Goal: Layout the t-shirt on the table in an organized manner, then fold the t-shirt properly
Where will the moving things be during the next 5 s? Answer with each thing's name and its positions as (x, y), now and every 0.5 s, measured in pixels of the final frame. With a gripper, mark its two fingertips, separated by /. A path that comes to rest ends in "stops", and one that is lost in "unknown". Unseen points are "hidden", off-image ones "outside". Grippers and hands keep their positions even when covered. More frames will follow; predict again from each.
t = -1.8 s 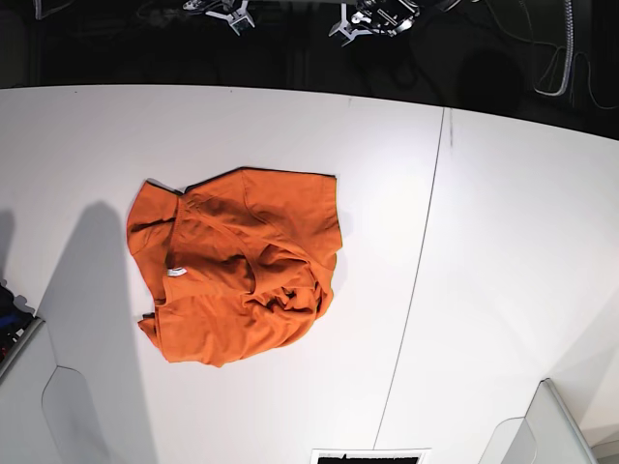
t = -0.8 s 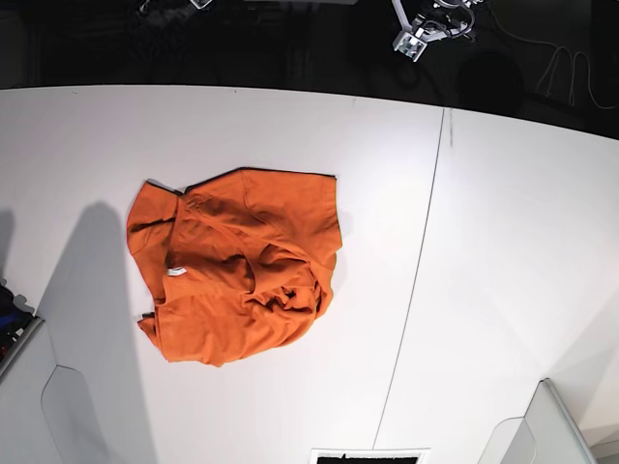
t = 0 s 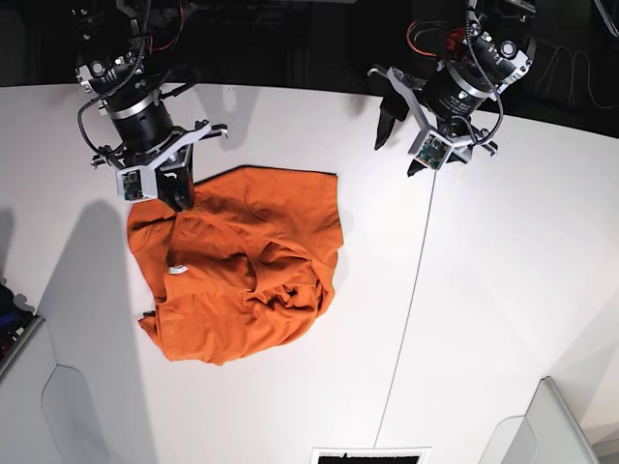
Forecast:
orange t-shirt: (237, 263) (237, 263) (237, 264) (237, 267) (237, 272) (266, 255) (280, 252) (280, 252) (280, 252) (284, 251) (294, 243)
robot's left gripper: (398, 170)/(363, 148) (371, 207)/(338, 182) (336, 215)/(307, 190) (307, 197)/(305, 195) (201, 123)/(200, 121) (206, 123)/(205, 121) (262, 127)/(249, 106) (354, 170)/(338, 151) (346, 226)/(322, 209) (349, 210)/(326, 195) (395, 206)/(373, 191)
robot's right gripper: (183, 212)/(176, 213) (138, 269)/(107, 264) (193, 266)/(166, 264) (218, 303)/(217, 303) (352, 414)/(350, 415) (464, 352)/(429, 387) (305, 416)/(264, 426) (188, 299)/(155, 307) (241, 254)/(208, 278) (215, 287)/(214, 287) (191, 400)/(190, 401)

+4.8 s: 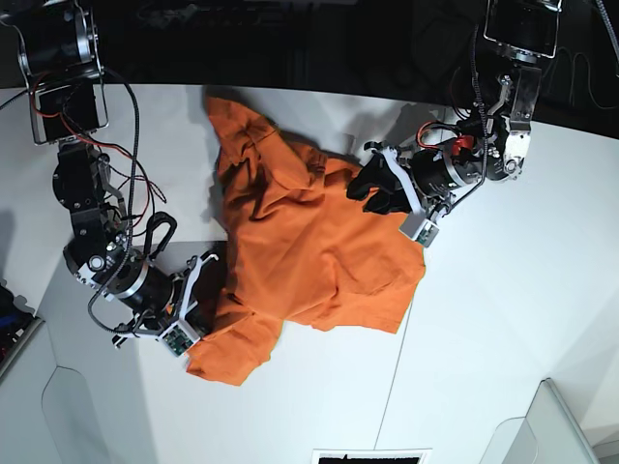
orange t-shirt: (290, 249) (300, 234) (329, 234) (335, 236) (333, 236) (333, 228) (333, 219) (334, 214) (335, 221) (340, 222) (340, 222)
robot's left gripper: (368, 206)/(346, 191) (424, 208)/(403, 192) (451, 214)/(428, 199) (487, 240)/(463, 229) (431, 241)/(408, 226) (357, 194)/(337, 173) (372, 160)/(355, 137) (393, 167)/(376, 143) stops
robot's right gripper: (204, 349)/(203, 349) (171, 441)/(170, 442) (157, 371)/(116, 381) (167, 288)/(127, 296) (205, 286)/(166, 294) (178, 301)/(177, 301) (129, 248)/(127, 248) (78, 267)/(76, 267) (139, 422)/(138, 423) (170, 396)/(130, 393) (118, 279)/(83, 271)

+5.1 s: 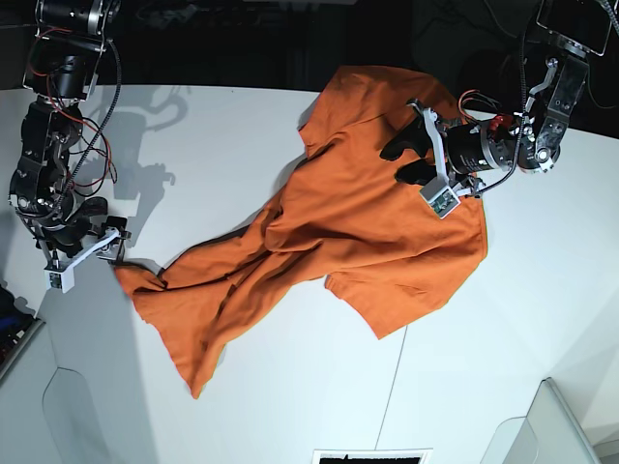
orange t-shirt: (340, 222) (340, 222) (322, 222) (284, 220) (265, 220) (263, 222) (266, 226) (276, 231) (272, 237) (269, 243) (268, 251)
robot's left gripper: (391, 170)/(374, 146) (391, 170)/(374, 146) (403, 181)/(385, 157) (440, 230)/(419, 211) (442, 267)/(421, 252) (370, 294)/(367, 292) (420, 302)/(417, 300) (444, 315)/(441, 313) (362, 218)/(360, 215) (362, 179)/(360, 176) (401, 246)/(399, 243)
robot's right gripper: (116, 272)/(81, 264) (139, 283)/(115, 278) (114, 282)/(112, 282) (16, 265)/(14, 265) (23, 248)/outside (67, 246)/(67, 246) (101, 244)/(101, 244) (102, 258)/(102, 258) (88, 325)/(88, 325) (104, 298)/(104, 298) (96, 258)/(95, 258)

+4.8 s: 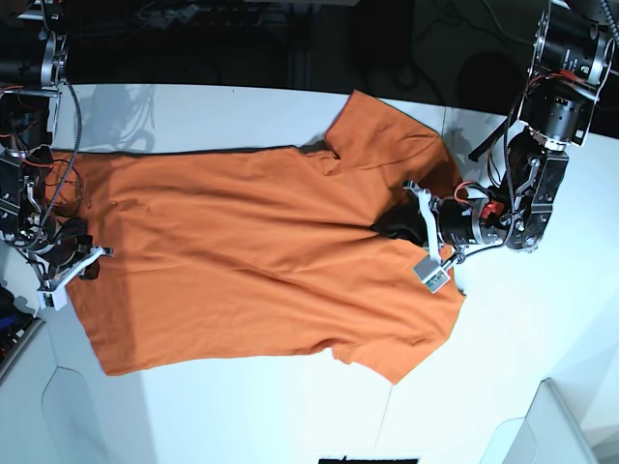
orange t-shirt: (267, 246) (270, 257) (271, 259) (268, 258) (270, 253) (269, 248) (277, 251) (295, 250) (315, 245) (328, 241) (325, 241)
robot's left gripper: (384, 214)/(382, 211) (413, 277)/(411, 275) (426, 273)/(424, 270) (430, 240)/(427, 238) (427, 279)/(424, 277) (388, 319)/(385, 317) (288, 203)/(286, 201) (284, 169)/(283, 166) (353, 221)/(351, 219) (360, 269)/(358, 266) (348, 193)/(345, 189)
robot's right gripper: (91, 277)/(91, 277) (120, 236)/(119, 236) (98, 316)/(98, 316) (121, 289)/(121, 289) (145, 233)/(145, 233) (143, 303)/(143, 303) (231, 324)/(230, 324) (210, 303)/(210, 303) (220, 236)/(220, 236) (233, 294)/(233, 294) (263, 356)/(263, 356)

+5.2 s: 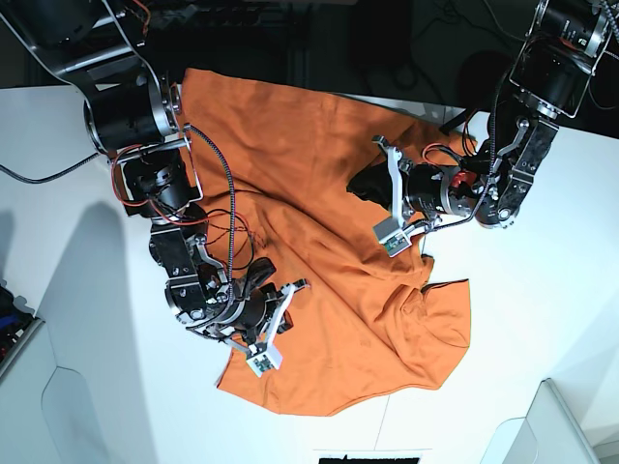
orange t-shirt: (324, 241) (318, 242) (305, 251) (323, 251) (322, 252) (316, 252) (311, 252) (298, 248) stops
robot's left gripper: (350, 178)/(347, 173) (354, 183)/(351, 179) (386, 210)/(383, 206) (432, 267)/(429, 263) (438, 271)/(435, 267) (437, 232)/(434, 228) (436, 230)/(433, 225) (438, 229)/(432, 221) (453, 246)/(442, 229) (509, 199)/(486, 181) (508, 151)/(483, 142)
robot's right gripper: (284, 339)/(284, 339) (233, 318)/(233, 318) (197, 270)/(197, 270) (232, 217)/(231, 217) (201, 323)/(201, 323) (173, 305)/(172, 305) (152, 265)/(152, 265) (111, 257)/(111, 257) (68, 274)/(68, 273) (51, 192)/(33, 189) (75, 176)/(56, 174)

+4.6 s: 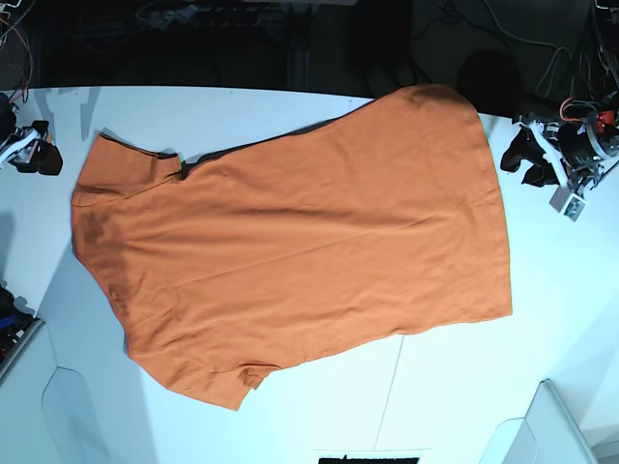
orange t-shirt: (294, 247) (294, 247) (295, 247) (289, 257) (280, 260) (276, 258) (275, 258) (275, 257) (273, 256) (274, 257) (277, 265)
robot's left gripper: (520, 185)/(495, 169) (511, 171)/(486, 162) (454, 203)/(444, 196) (449, 231)/(440, 227) (442, 258)/(432, 252) (477, 247)/(464, 236) (528, 191)/(511, 185) (509, 171)/(489, 165) (482, 165)/(462, 154) (470, 152)/(469, 152) (486, 200)/(484, 199)
robot's right gripper: (52, 180)/(33, 177) (68, 196)/(51, 193) (103, 285)/(103, 285) (134, 270)/(134, 270) (104, 249)/(104, 249) (82, 247)/(82, 247) (81, 152)/(61, 152) (90, 136)/(71, 134) (126, 142)/(109, 139) (111, 139)/(110, 139) (79, 204)/(78, 204)

